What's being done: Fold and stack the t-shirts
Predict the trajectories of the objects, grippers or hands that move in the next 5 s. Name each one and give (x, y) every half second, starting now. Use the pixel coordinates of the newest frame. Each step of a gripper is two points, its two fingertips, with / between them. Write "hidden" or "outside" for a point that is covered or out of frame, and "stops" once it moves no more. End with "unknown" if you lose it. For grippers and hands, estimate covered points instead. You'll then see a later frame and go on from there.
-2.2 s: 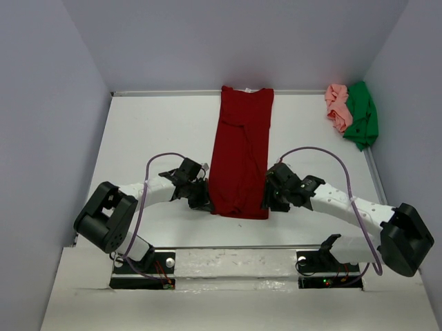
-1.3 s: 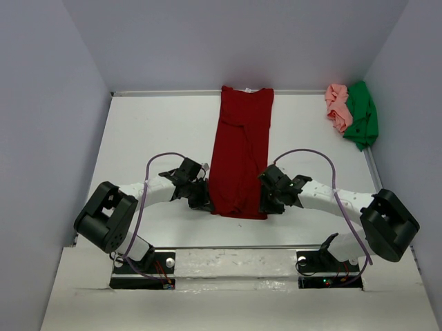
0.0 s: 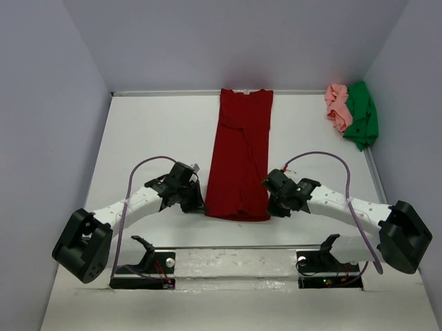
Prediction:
dark red t-shirt: (241, 158) (242, 164) (242, 170) (242, 167) (243, 153) (243, 145) (242, 143) (244, 142) (246, 140) stops
robot's left gripper: (207, 211)/(207, 211) (209, 219)/(209, 219) (211, 226)/(211, 226) (208, 223)/(208, 223) (216, 176)/(216, 176) (221, 139)/(221, 139) (218, 140)/(218, 140) (221, 139)/(221, 139) (221, 139)/(222, 139) (218, 140)/(225, 139) (207, 125)/(216, 124)
robot's right gripper: (269, 214)/(269, 214) (274, 222)/(274, 222) (277, 233)/(277, 233) (276, 226)/(276, 226) (278, 173)/(278, 173) (266, 146)/(266, 146) (266, 137)/(266, 137) (268, 141)/(268, 141) (272, 142)/(272, 142) (269, 131)/(274, 130) (268, 112)/(276, 110)

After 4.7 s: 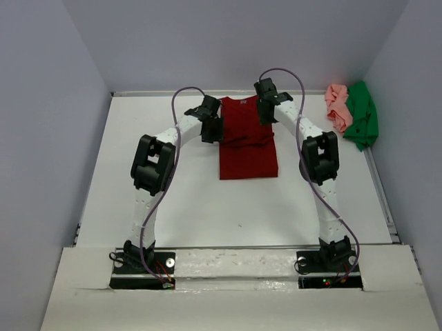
robot's left gripper: (214, 142)/(222, 142) (214, 120)/(217, 120) (237, 150)/(237, 150) (240, 148)/(240, 148) (238, 147)/(238, 147) (239, 141)/(239, 141) (236, 143)/(236, 143) (233, 140)/(233, 140) (230, 137)/(230, 137) (224, 130)/(224, 130) (219, 131)/(219, 131)
robot's right gripper: (268, 123)/(275, 121) (274, 120)/(277, 120) (276, 133)/(276, 133) (270, 137)/(270, 137) (267, 144)/(267, 144) (262, 143)/(262, 143) (259, 134)/(259, 134) (259, 131)/(259, 131) (260, 124)/(260, 124) (258, 126)/(258, 126) (264, 125)/(264, 125)

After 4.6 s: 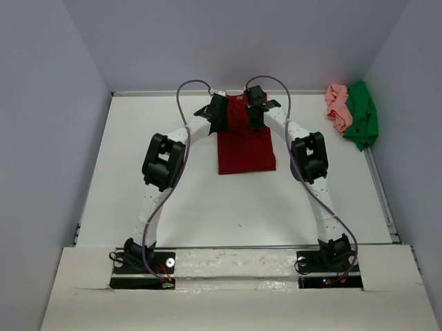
dark red t-shirt: (247, 136) (248, 135) (249, 133) (250, 132) (250, 132) (250, 132) (250, 134) (248, 145) (247, 157) (250, 164) (251, 167)
robot's left gripper: (222, 128)/(222, 128) (219, 130)/(219, 130) (215, 129)/(215, 129) (222, 119)/(222, 119) (234, 134)/(234, 134) (237, 129)/(237, 129) (234, 131)/(234, 131) (220, 149)/(220, 149) (220, 162)/(220, 162) (224, 171)/(224, 171) (211, 169)/(211, 169)
robot's right gripper: (259, 126)/(259, 126) (265, 125)/(265, 125) (266, 123)/(266, 123) (270, 106)/(270, 106) (270, 122)/(270, 122) (268, 127)/(268, 127) (265, 139)/(265, 139) (265, 153)/(265, 153) (264, 164)/(264, 164) (265, 170)/(265, 170) (276, 171)/(276, 171)

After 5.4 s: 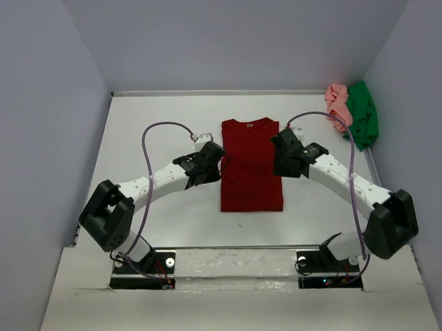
robot's left gripper: (213, 175)/(215, 175) (217, 202)/(223, 201) (218, 207)/(226, 205) (215, 207)/(224, 205) (221, 205)/(229, 203) (223, 205)/(223, 205) (224, 205)/(224, 205) (219, 203)/(219, 203) (219, 203)/(219, 203) (218, 200)/(218, 200) (217, 203)/(217, 203)
robot's right gripper: (277, 172)/(287, 173) (276, 204)/(284, 207) (275, 207)/(285, 211) (275, 204)/(288, 209) (276, 204)/(290, 209) (277, 205)/(291, 210) (276, 204)/(290, 210) (277, 206)/(283, 209) (278, 207)/(278, 207) (279, 204)/(279, 204) (282, 202)/(282, 202)

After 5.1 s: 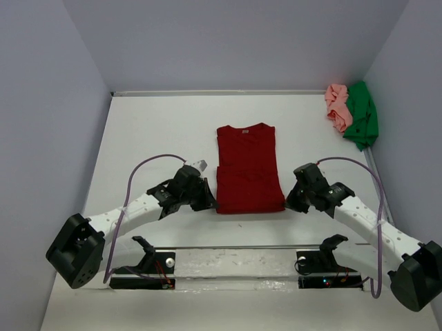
dark red t-shirt: (248, 170) (249, 173) (249, 174) (249, 174) (250, 174) (250, 175) (251, 176) (251, 168) (251, 173) (252, 179) (250, 162)
robot's left gripper: (218, 205)/(218, 205) (218, 209)/(218, 209) (219, 210)/(219, 210) (221, 208)/(221, 208) (221, 209)/(221, 209) (223, 210)/(223, 210) (222, 211)/(222, 211) (225, 193)/(225, 193) (221, 203)/(221, 203) (223, 207)/(223, 207) (228, 159)/(228, 159)
robot's right gripper: (284, 204)/(284, 204) (285, 208)/(285, 208) (285, 209)/(285, 209) (286, 207)/(286, 207) (286, 207)/(286, 207) (286, 208)/(286, 208) (286, 209)/(286, 209) (288, 194)/(288, 194) (289, 202)/(289, 202) (290, 209)/(290, 209) (281, 163)/(281, 163)

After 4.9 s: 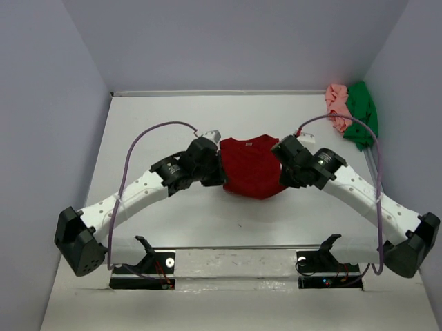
dark red t-shirt: (252, 167) (242, 141) (245, 143) (248, 145) (248, 145) (248, 145) (248, 145) (247, 145) (244, 166) (246, 187) (247, 190)
robot's left gripper: (228, 179)/(228, 179) (226, 113)/(226, 113) (233, 125)/(233, 125) (235, 128)/(238, 128) (227, 114)/(246, 115) (224, 130)/(224, 130) (230, 122)/(230, 122) (232, 137)/(232, 137) (227, 160)/(227, 160) (234, 198)/(234, 198) (233, 171)/(233, 171)
robot's right gripper: (285, 178)/(285, 178) (273, 128)/(273, 128) (275, 137)/(275, 137) (279, 139)/(280, 139) (280, 129)/(290, 129) (283, 125)/(283, 125) (265, 144)/(265, 144) (261, 155)/(261, 155) (259, 181)/(259, 181) (272, 192)/(272, 192) (270, 171)/(270, 171)

